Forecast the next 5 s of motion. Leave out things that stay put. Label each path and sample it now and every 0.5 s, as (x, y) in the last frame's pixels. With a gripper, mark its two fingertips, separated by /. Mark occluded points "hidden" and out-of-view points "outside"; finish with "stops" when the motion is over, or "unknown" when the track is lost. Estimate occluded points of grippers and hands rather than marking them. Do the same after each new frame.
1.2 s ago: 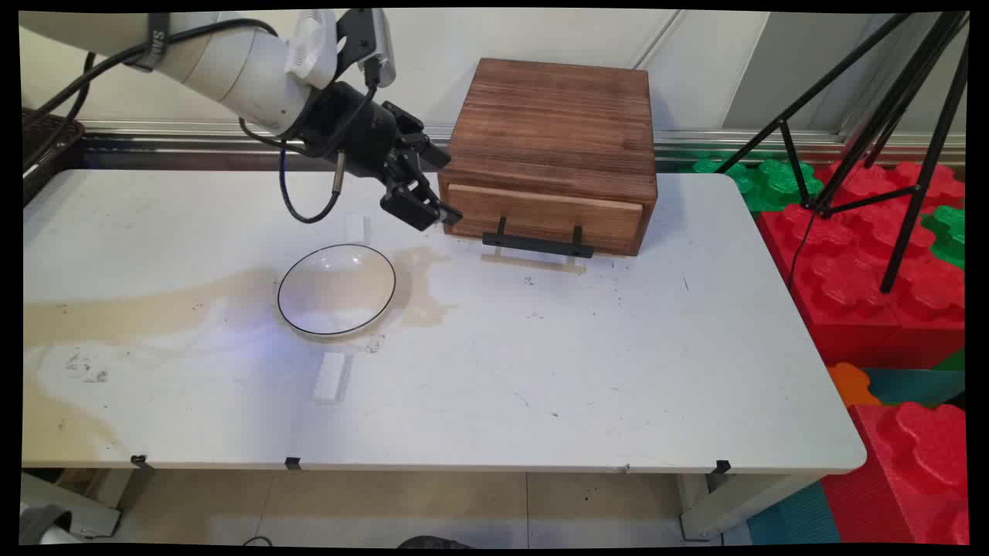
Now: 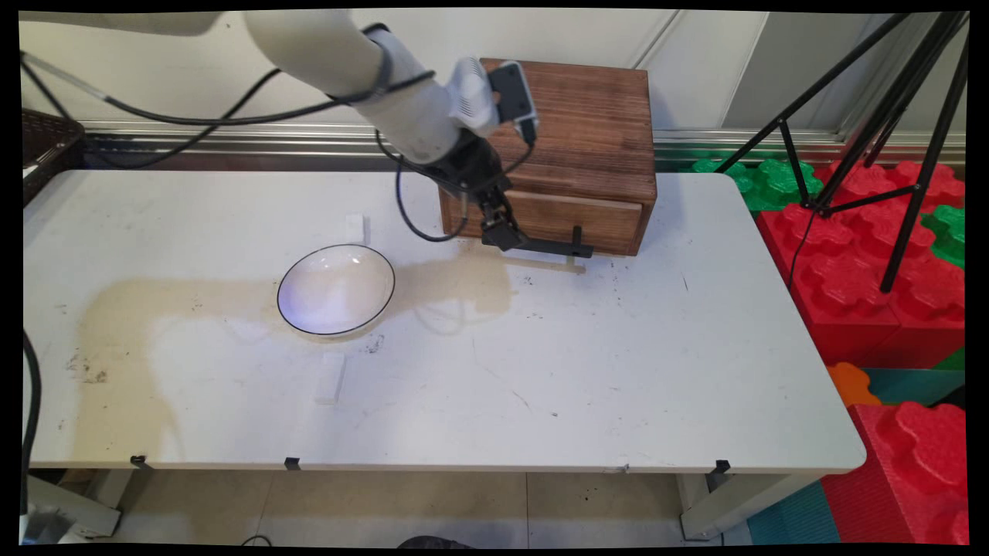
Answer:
wooden drawer with black handle: (546, 181) (546, 181) (546, 181) (545, 182) (544, 190) (543, 198) (542, 209) (540, 227) (538, 246) (535, 264) (532, 281)
black robot gripper: (515, 246)/(507, 208) (525, 257)/(516, 220) (536, 269)/(526, 232) (543, 281)/(532, 243) (539, 297)/(529, 256) (535, 313)/(525, 269) (528, 333)/(519, 286) (515, 364)/(508, 314) (502, 395)/(496, 342) (489, 425)/(485, 370) (477, 454)/(475, 393)

